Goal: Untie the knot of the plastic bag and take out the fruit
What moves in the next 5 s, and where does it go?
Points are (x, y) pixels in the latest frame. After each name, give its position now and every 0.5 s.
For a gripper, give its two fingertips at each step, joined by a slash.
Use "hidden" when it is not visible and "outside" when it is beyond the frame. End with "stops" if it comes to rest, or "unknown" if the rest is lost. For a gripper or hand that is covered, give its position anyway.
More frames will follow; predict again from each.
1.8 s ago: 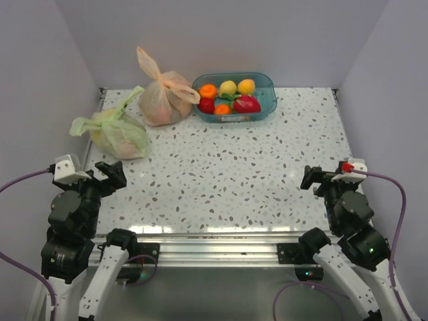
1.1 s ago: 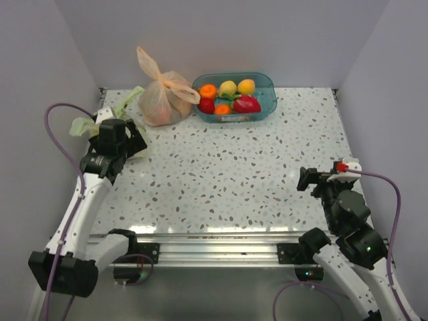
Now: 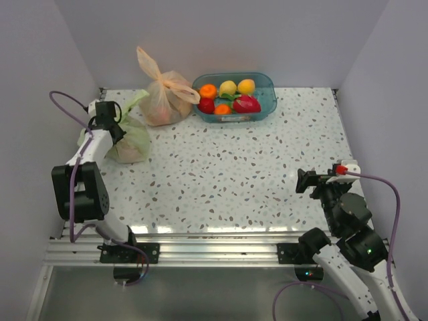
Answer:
green plastic bag: (122, 138) (187, 156) (232, 172) (233, 180) (233, 183) (233, 177) (235, 167) (233, 168) (231, 168) (230, 163) (222, 163)
robot's left gripper: (116, 138)/(116, 138) (174, 131)/(174, 131) (229, 174)/(229, 174) (216, 179)/(216, 179) (216, 181)/(216, 181) (211, 180)/(211, 180) (189, 157)/(194, 158) (196, 157)/(217, 160) (202, 158)/(219, 157) (194, 146)/(194, 146) (188, 149)/(188, 149)
robot's right gripper: (299, 169)/(327, 168) (284, 167)/(311, 162) (267, 170)/(291, 161) (247, 166)/(265, 157) (228, 157)/(244, 153) (241, 156)/(241, 156) (268, 145)/(268, 145) (255, 155)/(255, 155) (254, 159)/(254, 159) (274, 155)/(274, 155) (247, 155)/(262, 147)

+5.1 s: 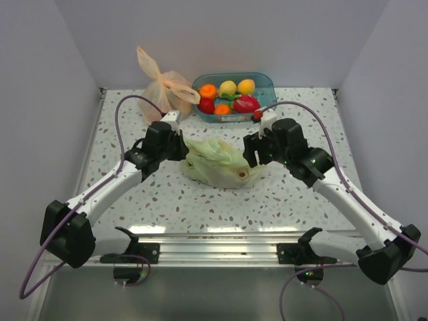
green plastic bag: (221, 164) (217, 166) (215, 168) (215, 162) (218, 159) (220, 159) (221, 159) (217, 155) (207, 147) (199, 149) (196, 156)
orange peach: hidden hidden hidden hidden hidden hidden hidden hidden (189, 148) (187, 155) (188, 160)
yellow banana: hidden hidden hidden hidden (223, 165) hidden (220, 162) (219, 162) (202, 149) (190, 143) (193, 147)
robot's left gripper: (188, 150)/(188, 150) (188, 155)/(188, 155) (181, 166)/(181, 166) (173, 163)/(173, 163) (155, 157)/(166, 154) (184, 144)/(207, 146) (195, 145)/(219, 149) (173, 123)/(184, 123) (174, 116)/(174, 116) (180, 148)/(180, 148) (175, 163)/(175, 163)
robot's right gripper: (244, 154)/(259, 146) (225, 169)/(234, 154) (247, 148)/(247, 148) (264, 133)/(264, 133) (264, 125)/(264, 125) (256, 137)/(256, 137) (257, 138)/(257, 138) (257, 140)/(257, 140) (259, 106)/(260, 105) (237, 123)/(260, 123) (196, 143)/(218, 145)

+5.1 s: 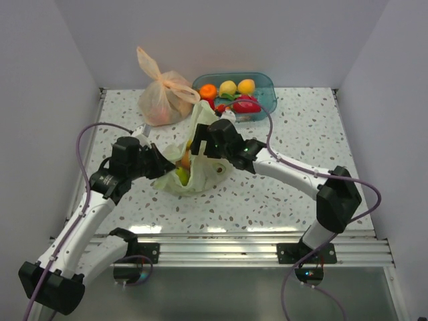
green plastic bag: (196, 158) (200, 160) (212, 157) (217, 160) (216, 161) (216, 162) (218, 161) (220, 161) (221, 161) (218, 161) (216, 161)
green pear: (182, 176) (185, 171) hidden hidden hidden hidden hidden hidden hidden (198, 172) (201, 172)
orange peach: (188, 160) (195, 160) (199, 156) hidden hidden (214, 156) hidden (213, 155) stops
yellow banana: (193, 148) (207, 154) (209, 149) hidden hidden (227, 154) hidden (225, 149) (227, 152) (224, 147) (224, 149)
red fruit slice: hidden (215, 148) (221, 146) hidden hidden hidden hidden (234, 148) (235, 150) (232, 146) (232, 146)
robot's left gripper: (174, 166)/(174, 166) (171, 169)/(171, 169) (164, 160)/(174, 154) (160, 157)/(162, 156) (150, 146)/(167, 136) (163, 148)/(182, 140) (186, 163)/(207, 156) (186, 164)/(206, 155) (189, 162)/(201, 154) (174, 184)/(174, 184) (181, 175)/(181, 175)
robot's right gripper: (191, 147)/(213, 149) (234, 157)/(234, 157) (258, 158)/(258, 158) (275, 164)/(275, 164) (256, 159)/(279, 158) (238, 148)/(258, 134) (231, 152)/(238, 144) (238, 138)/(238, 138) (239, 142)/(239, 142) (259, 129)/(259, 129) (235, 127)/(254, 123)

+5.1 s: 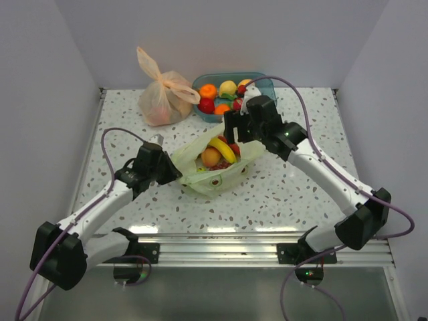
green pear: (201, 173) (201, 175) (202, 176) (203, 176) (203, 176) (202, 175) (203, 175) (206, 169) (213, 155) (254, 97) (259, 95)
robot's left gripper: (181, 175)/(181, 174) (179, 180)/(179, 180) (178, 184)/(180, 182) (177, 183)/(181, 181) (176, 182)/(183, 178) (167, 174)/(186, 167) (163, 172)/(184, 168) (168, 176)/(188, 174) (161, 160)/(183, 159) (143, 160)/(167, 160) (143, 161)/(167, 162)
robot's right gripper: (226, 133)/(245, 128) (242, 191)/(258, 187) (240, 175)/(257, 170) (211, 189)/(225, 180) (226, 213)/(237, 200) (205, 183)/(219, 173) (197, 169)/(211, 164) (201, 174)/(208, 171) (212, 146)/(221, 142) (256, 84)/(265, 85) (252, 82)/(271, 85)

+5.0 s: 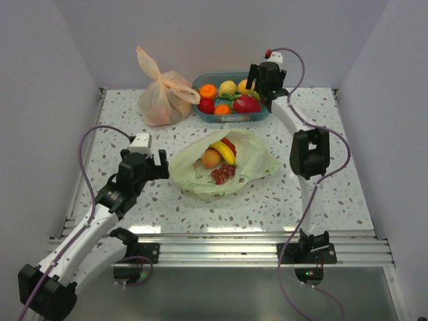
bunch of red grapes: (222, 174) (222, 174) (223, 174) hidden hidden (221, 178) (218, 176) (216, 168) (215, 128) (222, 92) (218, 94)
robot's right gripper: (252, 82)/(271, 85) (240, 96)/(262, 93) (213, 171)/(225, 163) (210, 209)/(218, 200) (216, 173)/(228, 167) (214, 176)/(226, 173) (221, 174)/(222, 174) (218, 164)/(219, 164) (217, 115)/(218, 114) (228, 88)/(229, 87) (216, 89)/(226, 84)

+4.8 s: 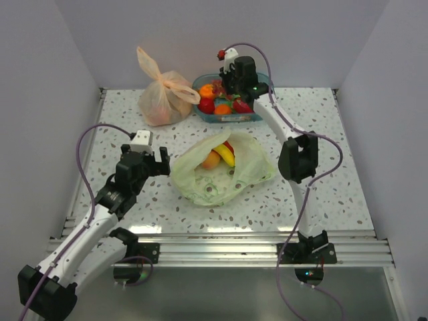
bunch of red grapes: (219, 88) (214, 104) stops
orange peach: (211, 160) (211, 160) (211, 160) (211, 160) (211, 160) (211, 159) (212, 158) (218, 155) (232, 152) (243, 97) (232, 88)
yellow banana: (225, 154) (225, 154) (225, 154) hidden hidden (226, 146) stops
robot's right gripper: (223, 84)/(223, 84) (214, 95)/(231, 86) (215, 104)/(234, 93) (214, 162)/(228, 153) (205, 162)/(223, 161) (203, 157)/(221, 162) (204, 153)/(218, 158) (210, 156)/(225, 159) (224, 161)/(240, 157) (236, 96)/(254, 93) (224, 90)/(240, 87)

